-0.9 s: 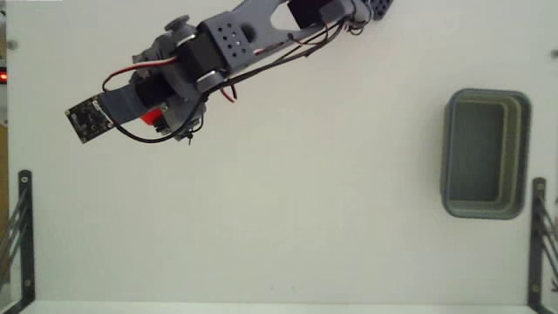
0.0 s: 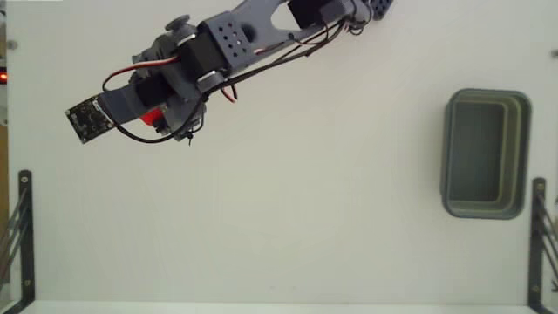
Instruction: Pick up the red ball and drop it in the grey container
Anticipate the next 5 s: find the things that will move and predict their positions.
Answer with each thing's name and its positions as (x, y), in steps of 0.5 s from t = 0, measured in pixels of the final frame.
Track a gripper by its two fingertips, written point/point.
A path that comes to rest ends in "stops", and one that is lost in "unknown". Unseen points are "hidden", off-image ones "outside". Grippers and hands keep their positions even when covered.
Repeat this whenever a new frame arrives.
red ball: (156, 104) (202, 144) (257, 185) (349, 211) (432, 199) (475, 181) (491, 171) (491, 171) (490, 172) (483, 178) (475, 176)
gripper: (150, 117)/(189, 100) (182, 155)/(216, 131) (258, 208)/(279, 173) (364, 233)/(366, 191) (452, 215)/(438, 175) (508, 184)/(484, 148) (519, 175)/(492, 141) (519, 175)/(492, 141) (519, 175)/(492, 141) (523, 173)/(469, 106) (523, 173)/(469, 106)

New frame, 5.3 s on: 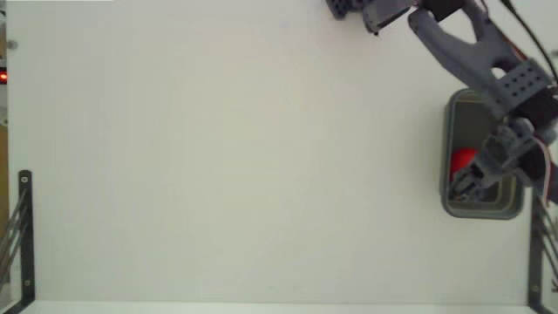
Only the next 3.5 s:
gripper: (523, 173)/(469, 106) (520, 171)/(467, 104) (495, 174)/(450, 103) (456, 170)/(424, 95) (419, 157)/(401, 82) (391, 143)/(385, 70) (379, 134)/(378, 63) (381, 134)/(379, 63)

